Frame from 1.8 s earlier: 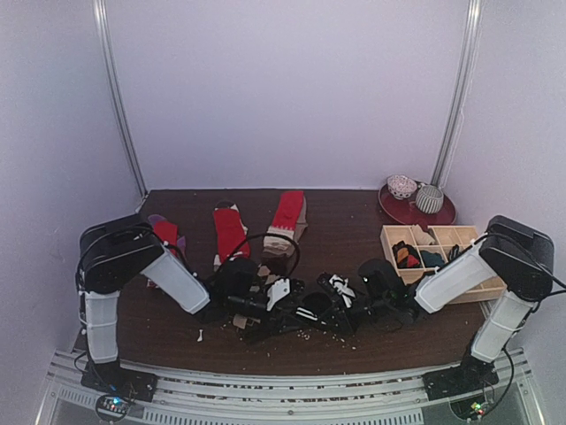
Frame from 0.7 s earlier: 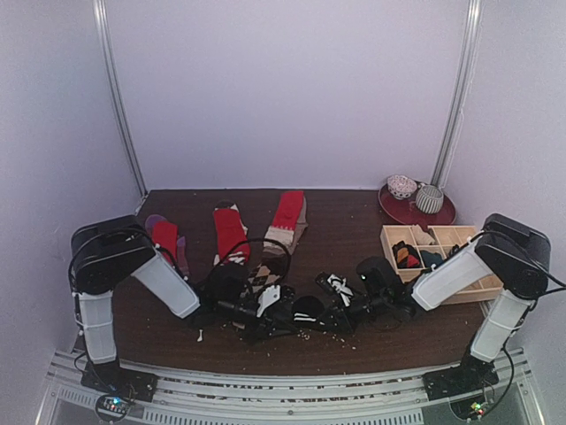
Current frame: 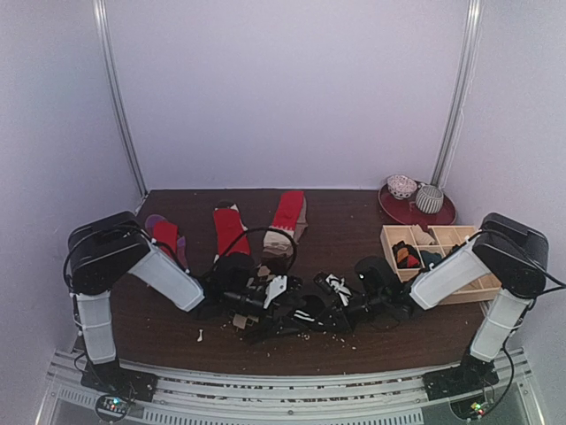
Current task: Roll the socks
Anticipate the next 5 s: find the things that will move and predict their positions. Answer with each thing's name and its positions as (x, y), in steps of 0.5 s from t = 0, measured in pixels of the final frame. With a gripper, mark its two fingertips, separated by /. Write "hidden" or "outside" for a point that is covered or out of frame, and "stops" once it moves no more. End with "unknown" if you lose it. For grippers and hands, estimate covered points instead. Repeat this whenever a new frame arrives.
left gripper: (300, 332)/(305, 319) (301, 329)/(306, 319) (301, 324)/(306, 317) (299, 323)/(303, 316) (299, 322)/(302, 316) (299, 322)/(302, 316) (282, 330)/(289, 322) (261, 319)/(273, 305) (265, 327)/(279, 309) (290, 334)/(299, 320) (304, 332)/(309, 322)
right gripper: (316, 319)/(321, 327) (315, 319)/(321, 327) (315, 319)/(322, 327) (323, 322)/(334, 334) (316, 320)/(327, 334) (305, 318)/(313, 331) (298, 315)/(305, 326) (304, 314)/(310, 323) (309, 313)/(316, 323) (311, 315)/(318, 324) (313, 316)/(320, 326)

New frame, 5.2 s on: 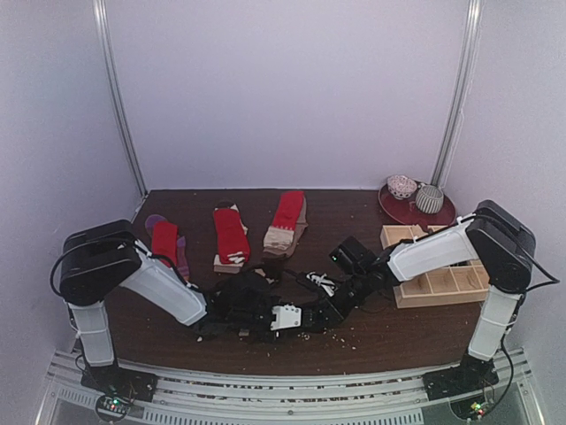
left gripper: (307, 331)/(310, 321) (312, 328)/(316, 320) (312, 326)/(316, 318) (311, 326)/(315, 318) (297, 333)/(303, 327) (293, 336)/(300, 329) (310, 328)/(314, 319) (311, 328)/(315, 320) (316, 326)/(320, 318) stops
right gripper: (314, 316)/(321, 326) (323, 317)/(329, 326) (320, 318)/(328, 330) (313, 319)/(322, 332) (313, 315)/(321, 326) (316, 315)/(323, 323) (313, 319)/(320, 327) (314, 320)/(321, 327) (322, 319)/(329, 327) (326, 320)/(338, 332) (323, 320)/(336, 333)

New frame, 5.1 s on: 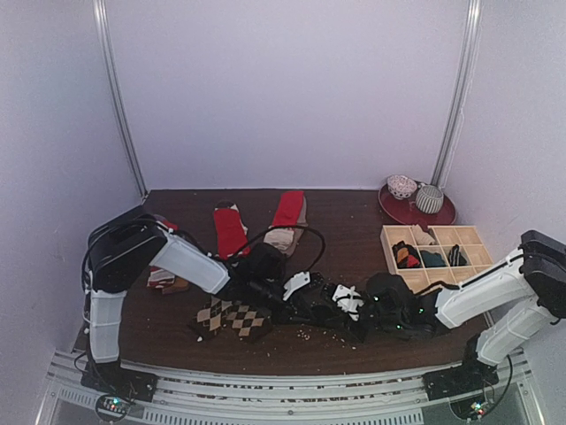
left gripper: (316, 323)/(319, 317) (299, 329)/(313, 320) (292, 334)/(305, 330) (310, 329)/(318, 322) (309, 333)/(319, 323) (310, 329)/(318, 321) (313, 327)/(320, 320) (315, 325)/(320, 319) stops
right gripper: (322, 320)/(335, 333) (315, 320)/(325, 331) (324, 316)/(332, 324) (322, 318)/(329, 326) (324, 321)/(331, 329) (323, 321)/(330, 329) (323, 321)/(330, 329) (325, 318)/(333, 325) (330, 309)/(343, 315) (328, 311)/(345, 320) (322, 321)/(337, 330)

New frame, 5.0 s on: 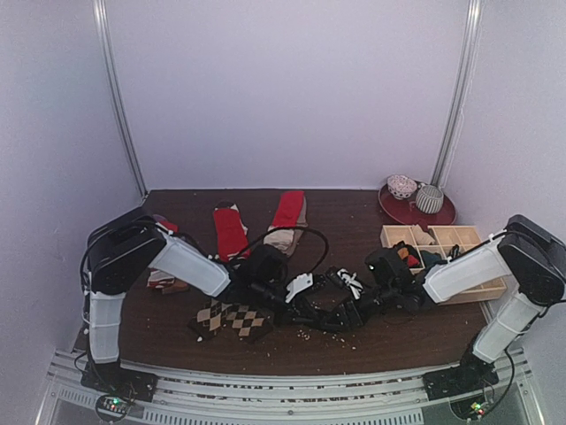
black sock with white stripes: (324, 321) (326, 318) (331, 312) (412, 229) (469, 236) (477, 244) (484, 243) (476, 253) stops
left gripper: (316, 323)/(320, 317) (308, 324)/(315, 318) (292, 326)/(304, 321) (283, 298)/(297, 293) (286, 298)/(299, 293) (287, 300)/(301, 296) (286, 303)/(300, 299) (286, 306)/(300, 302) (286, 306)/(300, 302) (286, 306)/(300, 302) (284, 302)/(299, 297)
right gripper: (323, 321)/(337, 329) (324, 318)/(337, 327) (329, 311)/(338, 319) (409, 226)/(412, 236) (466, 231)/(469, 241) (474, 240)/(477, 250) (481, 239)/(486, 248) (475, 250)/(479, 258) (476, 251)/(480, 259) (474, 246)/(480, 257) (480, 220)/(485, 231)

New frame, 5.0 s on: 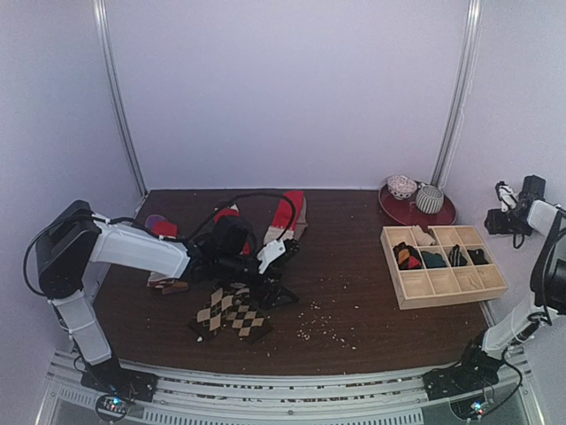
brown argyle sock pair: (236, 305) (236, 305) (236, 305) (236, 305) (237, 306) (240, 307) (277, 299) (295, 295) stops
left gripper: (286, 304)/(300, 299) (271, 287)/(288, 273) (226, 264)/(238, 233) (213, 279)/(222, 253) (208, 288)/(216, 264) (200, 293)/(212, 268) (203, 300)/(216, 278) (204, 301)/(218, 279) (201, 298)/(212, 274) (199, 301)/(209, 279) (199, 304)/(209, 282)
right gripper: (486, 221)/(490, 232) (425, 206)/(434, 222) (328, 253)/(348, 279) (305, 250)/(320, 273) (260, 268)/(268, 281) (254, 280)/(260, 293) (290, 279)/(295, 289) (280, 266)/(292, 281) (253, 307)/(265, 321) (255, 304)/(264, 319) (258, 300)/(267, 314)

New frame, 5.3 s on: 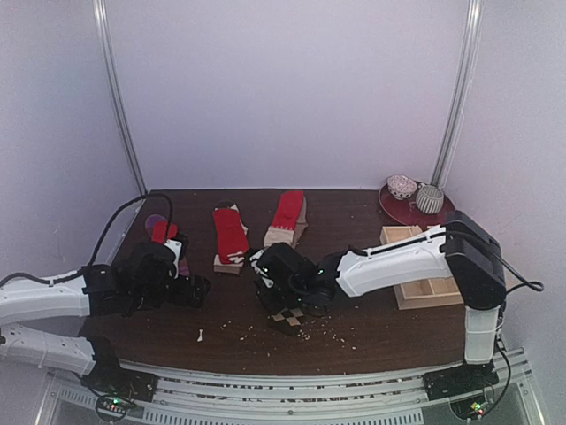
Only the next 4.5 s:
brown argyle sock pair: (297, 295) (303, 296) (306, 297) stops
left gripper: (199, 305)/(210, 283) (203, 308)/(213, 286) (206, 310)/(215, 288) (208, 310)/(217, 290) (210, 311)/(219, 292) (211, 313)/(223, 292) (213, 314)/(229, 293) (227, 320)/(248, 299) (230, 319)/(254, 298) (233, 329)/(260, 313)
right gripper: (260, 298)/(268, 311) (278, 310)/(288, 322) (291, 309)/(305, 322) (298, 322)/(321, 336) (296, 330)/(319, 343) (299, 333)/(322, 345) (309, 341)/(334, 351) (303, 349)/(334, 359) (296, 354)/(324, 360) (300, 330)/(314, 338)

